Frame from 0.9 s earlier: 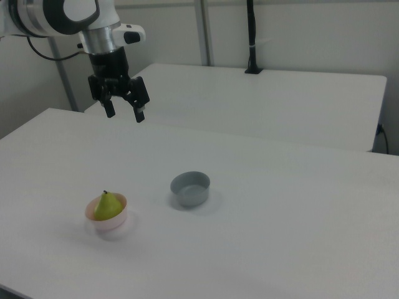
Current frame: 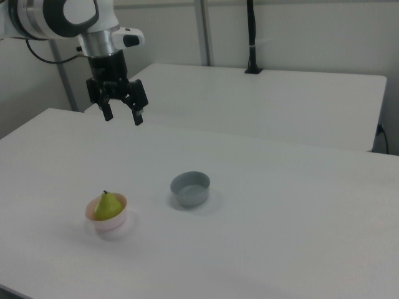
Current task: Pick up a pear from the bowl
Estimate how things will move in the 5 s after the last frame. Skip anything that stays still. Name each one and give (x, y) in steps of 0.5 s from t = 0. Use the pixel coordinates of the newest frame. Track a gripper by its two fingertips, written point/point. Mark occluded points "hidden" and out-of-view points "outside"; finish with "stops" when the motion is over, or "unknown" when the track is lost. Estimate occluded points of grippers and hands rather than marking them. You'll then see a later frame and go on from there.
green pear: (108, 207) (108, 207) (108, 207) (108, 207) (106, 208) (104, 198) (103, 187) (121, 195) (149, 212) (174, 229) (174, 229)
gripper: (139, 124)/(112, 120) (130, 140)/(98, 141) (119, 175)/(87, 178) (118, 194)/(87, 199) (118, 204)/(92, 208) (117, 204)/(94, 208) (112, 184)/(88, 187) (140, 191)/(118, 188) (181, 222)/(161, 216) (188, 224)/(162, 218) (172, 169)/(145, 166)

